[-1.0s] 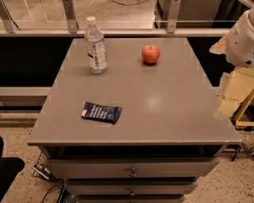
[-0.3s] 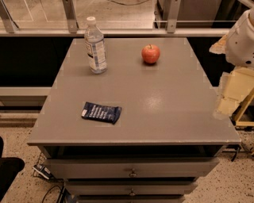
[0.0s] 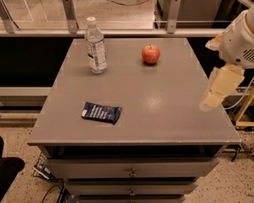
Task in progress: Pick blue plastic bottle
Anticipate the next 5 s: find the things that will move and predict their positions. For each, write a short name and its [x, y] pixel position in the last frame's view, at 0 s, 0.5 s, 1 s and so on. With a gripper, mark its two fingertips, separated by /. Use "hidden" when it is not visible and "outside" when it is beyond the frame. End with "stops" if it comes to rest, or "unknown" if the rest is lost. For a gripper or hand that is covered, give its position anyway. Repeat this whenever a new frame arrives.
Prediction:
clear plastic bottle with blue label: [95, 47] [95, 47] [95, 47] [95, 47] [95, 47] [95, 47] [95, 47] [95, 47] [95, 47] [94, 47] [88, 47]
robot gripper: [204, 108]/[206, 46] [171, 93]/[187, 39] [138, 79]/[163, 34] [131, 70]/[160, 27] [125, 61]/[158, 19] [113, 52]/[147, 16] [97, 42]/[132, 12] [86, 44]/[123, 17] [75, 47]/[113, 22] [72, 49]/[106, 28] [74, 44]/[94, 32]

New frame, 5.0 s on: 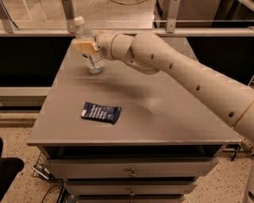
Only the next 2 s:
clear plastic bottle with blue label: [88, 47] [88, 47] [87, 47] [96, 37] [106, 27]
robot gripper: [74, 44]/[94, 32] [74, 42]/[91, 33] [74, 41]/[91, 33] [84, 30]/[101, 22] [94, 19]/[112, 11]

